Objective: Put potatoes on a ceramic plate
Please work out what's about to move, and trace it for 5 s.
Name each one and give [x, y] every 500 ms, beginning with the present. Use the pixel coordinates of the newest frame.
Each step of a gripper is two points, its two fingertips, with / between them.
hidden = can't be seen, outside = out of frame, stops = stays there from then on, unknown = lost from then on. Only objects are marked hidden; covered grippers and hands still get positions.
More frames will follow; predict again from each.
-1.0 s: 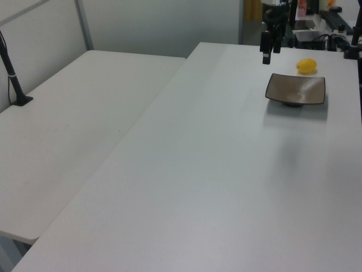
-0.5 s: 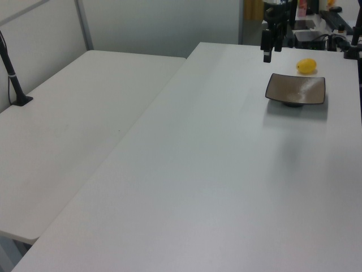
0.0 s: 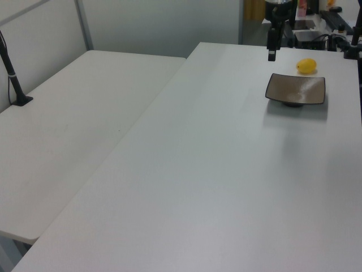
yellow potato: [307, 66] [307, 66] [307, 66] [307, 66] [307, 66] [307, 66] [307, 66] [307, 64] [306, 58] [301, 58] [290, 64]
gripper: [277, 50]/[272, 61] [277, 44]/[278, 55] [287, 38]/[293, 50] [293, 45]/[302, 57] [298, 52]/[309, 63] [299, 60]/[311, 70] [301, 62]/[312, 73] [301, 62]/[309, 70] [301, 57]/[308, 65] [297, 58]/[302, 65] [286, 64]/[287, 71]

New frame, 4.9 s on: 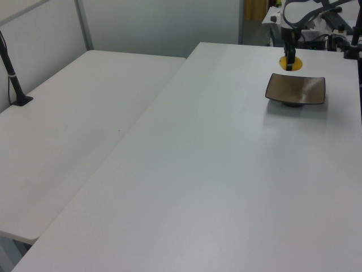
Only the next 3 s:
yellow potato: [291, 63] [286, 72] [301, 88] [299, 93] stops
gripper: [287, 63]/[289, 71] [284, 68]/[282, 76] [284, 64]/[282, 75] [287, 57]/[282, 66] [286, 50]/[278, 59] [275, 53]/[269, 64] [276, 53]/[270, 64]

